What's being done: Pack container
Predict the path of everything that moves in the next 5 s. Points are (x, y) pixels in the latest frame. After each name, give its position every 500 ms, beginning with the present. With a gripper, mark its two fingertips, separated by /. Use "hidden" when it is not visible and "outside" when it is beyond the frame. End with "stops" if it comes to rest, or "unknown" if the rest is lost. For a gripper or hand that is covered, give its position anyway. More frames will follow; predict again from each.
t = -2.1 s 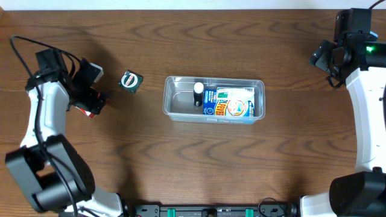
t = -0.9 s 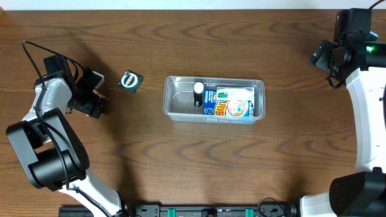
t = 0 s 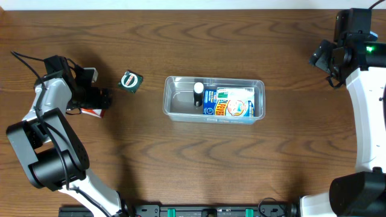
red and white medicine box: (95, 103) (97, 103) (99, 101) (102, 99) (127, 95) (158, 92) (178, 92) (181, 94) (180, 96) (179, 101) (179, 101)
robot's left gripper: (85, 102)/(110, 102) (87, 103)/(104, 103) (93, 97)/(111, 101) (92, 99)/(110, 99) (112, 86)/(132, 85) (157, 88)/(175, 88) (167, 93)/(184, 93) (171, 95)/(188, 95) (171, 97)/(188, 97) (169, 96)/(190, 96) (169, 93)/(191, 93)

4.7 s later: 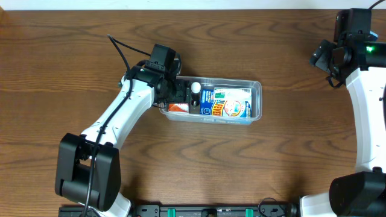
small dark green box with white ring: (131, 81) hidden hidden (131, 81) (131, 81) (131, 81) (131, 82) (134, 82) (139, 76) (156, 74) (177, 85)
robot's left gripper: (169, 96)/(190, 96) (170, 79)/(194, 81) (117, 67)/(148, 66) (105, 71)/(133, 74) (113, 82)/(138, 87) (115, 78)/(140, 85) (121, 82)/(142, 88) (127, 85)/(142, 90) (125, 87)/(141, 88) (146, 75)/(164, 78) (170, 89)/(187, 93)

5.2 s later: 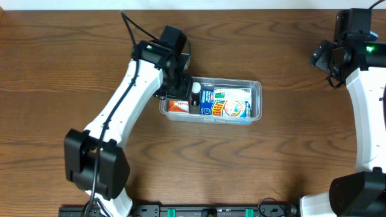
small dark green box with white ring: (180, 87) (179, 86) (175, 102) stops
robot's left gripper: (170, 93)/(188, 96) (166, 91)/(185, 92) (165, 90)/(187, 92) (147, 81)/(180, 83) (123, 107)/(160, 110) (94, 98)/(130, 93) (92, 121)/(123, 114) (100, 125)/(129, 120) stops

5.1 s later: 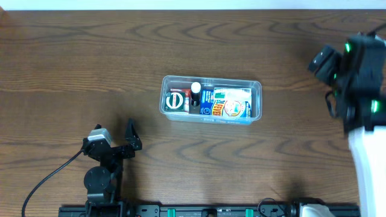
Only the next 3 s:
robot's right gripper: (322, 52)/(353, 73) (294, 99)/(326, 103) (282, 119)/(312, 121) stops

